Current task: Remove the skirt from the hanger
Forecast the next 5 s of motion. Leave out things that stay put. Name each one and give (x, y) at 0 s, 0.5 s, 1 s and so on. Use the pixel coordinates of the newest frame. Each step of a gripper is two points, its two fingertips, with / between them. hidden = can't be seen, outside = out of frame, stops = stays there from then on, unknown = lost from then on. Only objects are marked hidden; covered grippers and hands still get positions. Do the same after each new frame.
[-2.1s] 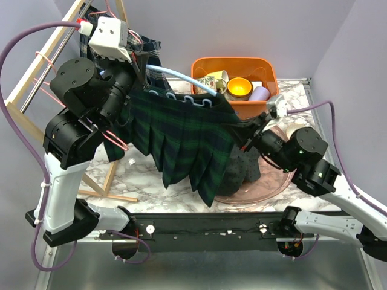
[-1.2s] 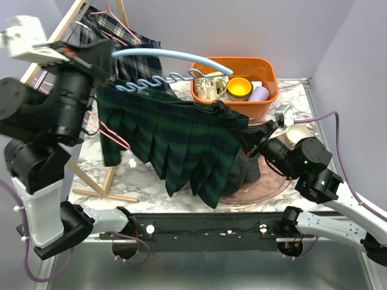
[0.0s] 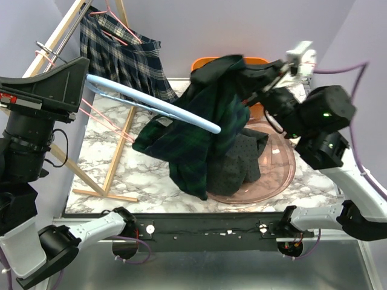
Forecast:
green plaid skirt: (198, 124) (242, 111) (243, 139) (229, 160) (231, 162) stops
light blue plastic hanger: (134, 97) (137, 100) (139, 106) (139, 105) (139, 102) (146, 99) (158, 102) (161, 108) (160, 109) (157, 106) (154, 96)
pink wire hanger: (78, 101) (77, 103) (76, 104) (76, 107) (75, 109) (76, 107) (77, 103) (77, 100) stops
robot's left gripper: (84, 54)/(84, 54) (85, 62)/(85, 62) (101, 70)/(101, 70) (101, 73)/(101, 73) (96, 69)/(96, 69) (110, 66)/(110, 66) (141, 68)/(141, 68) (145, 74)/(145, 74) (149, 76)/(149, 76) (150, 76)/(150, 76) (144, 71)/(153, 74)
robot's right gripper: (225, 62)/(227, 60) (289, 27)/(291, 26) (232, 98)/(233, 97) (229, 136)/(230, 136) (240, 163)/(246, 166) (261, 152)/(272, 161) (222, 143)/(228, 143) (217, 157)/(226, 158) (232, 140)/(246, 120) (208, 136)/(212, 125) (206, 125)/(207, 123)

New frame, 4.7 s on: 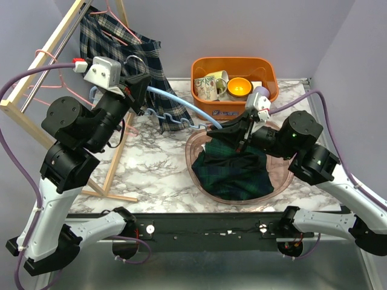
light blue plastic hanger: (155, 104) (153, 91) (135, 76) (112, 65) (90, 59) (82, 58) (82, 60) (83, 61) (88, 63) (91, 64) (93, 64)
robot's left gripper: (150, 74)/(150, 74) (138, 70)/(161, 80) (137, 79)/(162, 101) (164, 92)/(179, 124) (186, 83)/(197, 111) (184, 81)/(195, 110) (178, 76)/(195, 98) (143, 64)/(170, 73) (129, 75)/(157, 85) (137, 89)/(161, 107) (142, 98)/(160, 124)
robot's right gripper: (209, 127)/(209, 127) (203, 121)/(204, 119) (192, 103)/(193, 101) (160, 96)/(161, 94) (138, 85)/(139, 83) (133, 84)/(134, 83) (136, 92)/(139, 87) (160, 90)/(175, 72) (151, 71)/(171, 57) (144, 65)/(162, 53) (141, 63)/(156, 52)

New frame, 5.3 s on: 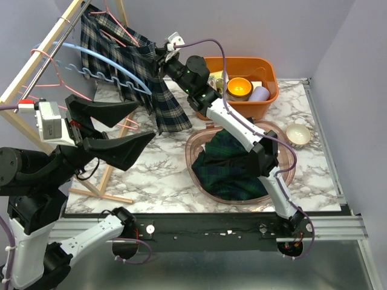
navy and white plaid skirt: (130, 70) (129, 71) (130, 72) (131, 73) (134, 75) (138, 75) (140, 74) (143, 74) (160, 81) (184, 85) (203, 95)
pink wire hanger: (115, 28) (114, 28) (114, 29) (113, 28) (114, 25) (114, 22) (116, 21) (120, 20) (137, 27) (166, 31) (190, 42)
robot's left gripper: (138, 101)/(155, 129) (122, 112)/(136, 144) (112, 118)/(127, 152) (115, 119)/(133, 149) (119, 120)/(138, 148) (119, 119)/(138, 148) (120, 119)/(139, 147) (119, 118)/(139, 146) (125, 109)/(147, 131) (122, 82)/(148, 95) (144, 48)/(169, 56)
robot's right gripper: (140, 58)/(151, 50) (139, 60)/(149, 53) (142, 57)/(144, 56) (141, 54)/(142, 53) (142, 46)/(144, 45) (144, 37)/(146, 36) (146, 37)/(147, 35) (152, 36)/(154, 34) (167, 44)/(169, 42) (201, 49)/(203, 47) (234, 68)/(236, 66)

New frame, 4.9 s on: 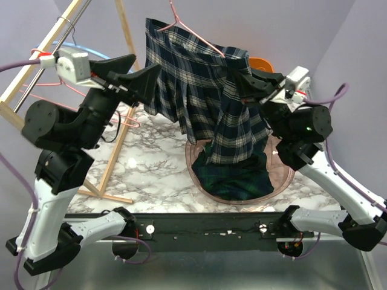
light blue plastic hanger: (94, 63) (93, 63) (91, 63) (91, 63) (90, 63) (89, 62) (90, 63) (88, 63) (86, 65) (90, 65) (90, 62)
navy and white plaid skirt: (204, 92) (199, 110) (199, 117) (201, 120) (201, 120) (202, 118) (201, 114) (204, 117) (207, 127) (225, 125) (249, 107)
pink wire hanger: (191, 39) (188, 55) (182, 71) (181, 75) (181, 75) (183, 71) (184, 66) (190, 46) (187, 37) (174, 48) (154, 71)
robot's left gripper: (136, 53)/(161, 62) (168, 38)/(189, 45) (164, 34)/(182, 40) (168, 41)/(171, 42) (169, 41)/(169, 41) (184, 40)/(184, 40) (174, 28)/(175, 28) (168, 15)/(169, 15) (163, 10)/(163, 9) (137, 4)/(137, 4) (99, 34)/(99, 35)
robot's right gripper: (230, 63)/(232, 61) (232, 81)/(234, 78) (229, 87)/(231, 85) (231, 90)/(232, 87) (229, 93)/(235, 84) (241, 110)/(241, 110) (245, 114)/(248, 112) (265, 111)/(265, 111) (264, 109)/(264, 109) (253, 68)/(253, 68) (286, 16)/(286, 16)

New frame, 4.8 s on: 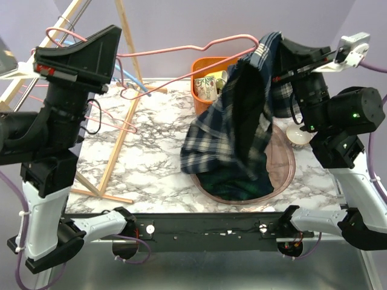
light blue plastic hanger: (93, 64) (86, 58) (90, 55) (90, 55) (86, 57) (89, 59) (90, 61) stops
navy and white plaid skirt: (239, 112) (264, 99) (268, 96) (277, 93) (299, 99) (258, 136) (248, 154) (242, 157) (241, 157) (238, 156) (242, 157)
pink wire hanger: (158, 60) (148, 87) (145, 103) (134, 112) (129, 115) (128, 116) (128, 114) (128, 112) stops
robot's left gripper: (115, 24)/(115, 24) (108, 45)/(108, 45) (112, 64)/(113, 64) (103, 72)/(103, 72) (98, 76)/(98, 76) (96, 80)/(96, 81) (95, 80)/(95, 81) (97, 78)/(97, 78) stops
robot's right gripper: (273, 33)/(273, 33) (309, 10)/(309, 10) (311, 9)/(311, 9) (331, 5)/(331, 5) (368, 8)/(368, 8) (254, 87)/(254, 87) (240, 121)/(240, 121) (219, 149)/(219, 149) (219, 146)/(226, 147) (238, 145)/(245, 148) (245, 158)/(252, 161)

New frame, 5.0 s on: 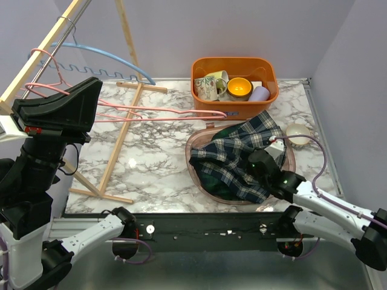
pink wire hanger: (129, 109) (129, 109) (127, 109) (123, 108) (121, 107) (131, 105) (153, 103) (162, 109) (169, 111) (177, 83) (180, 47)
robot's left gripper: (98, 76)/(98, 76) (97, 76)/(98, 76) (95, 76)/(95, 76) (91, 75)/(91, 75) (89, 75)/(90, 75) (97, 74)/(97, 74) (142, 76)/(143, 76) (151, 84)/(151, 84) (157, 83)/(158, 84) (140, 78)/(165, 101) (135, 102)/(155, 130)
robot's right gripper: (246, 158)/(252, 161) (235, 139)/(251, 138) (196, 151)/(206, 144) (207, 159)/(214, 157) (216, 154)/(224, 153) (216, 140)/(233, 134) (248, 144)/(257, 116) (209, 134)/(215, 115) (219, 131)/(219, 131) (237, 121)/(237, 121) (226, 88)/(226, 88)

